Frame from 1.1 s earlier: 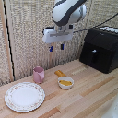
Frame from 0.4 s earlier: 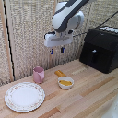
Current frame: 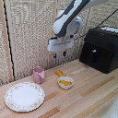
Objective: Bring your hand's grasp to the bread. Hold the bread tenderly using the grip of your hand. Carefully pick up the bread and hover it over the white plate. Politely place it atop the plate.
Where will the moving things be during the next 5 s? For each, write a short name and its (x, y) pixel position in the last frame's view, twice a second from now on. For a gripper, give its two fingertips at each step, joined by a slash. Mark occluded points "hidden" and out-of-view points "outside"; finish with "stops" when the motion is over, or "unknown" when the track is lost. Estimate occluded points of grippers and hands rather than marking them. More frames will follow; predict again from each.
golden-brown bread piece: (61, 74) (61, 74) (61, 74) (61, 74) (61, 74) (62, 73) (62, 64) (56, 53) (45, 55) (33, 67) (26, 82)
white gripper with blue fingertips: (55, 58)/(65, 56) (59, 63)/(68, 60) (59, 70)/(67, 67) (58, 75)/(66, 72) (57, 75)/(64, 73) (58, 74)/(64, 71) (57, 64)/(64, 62) (51, 54)/(59, 52) (39, 55)/(48, 53) (27, 67)/(36, 64) (21, 82)/(29, 80)

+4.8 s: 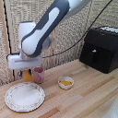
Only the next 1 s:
golden-brown bread piece: (27, 76) (25, 91) (26, 98)
white gripper with blue fingertips: (21, 76)/(30, 74) (20, 91)/(28, 88) (19, 98)/(30, 94)

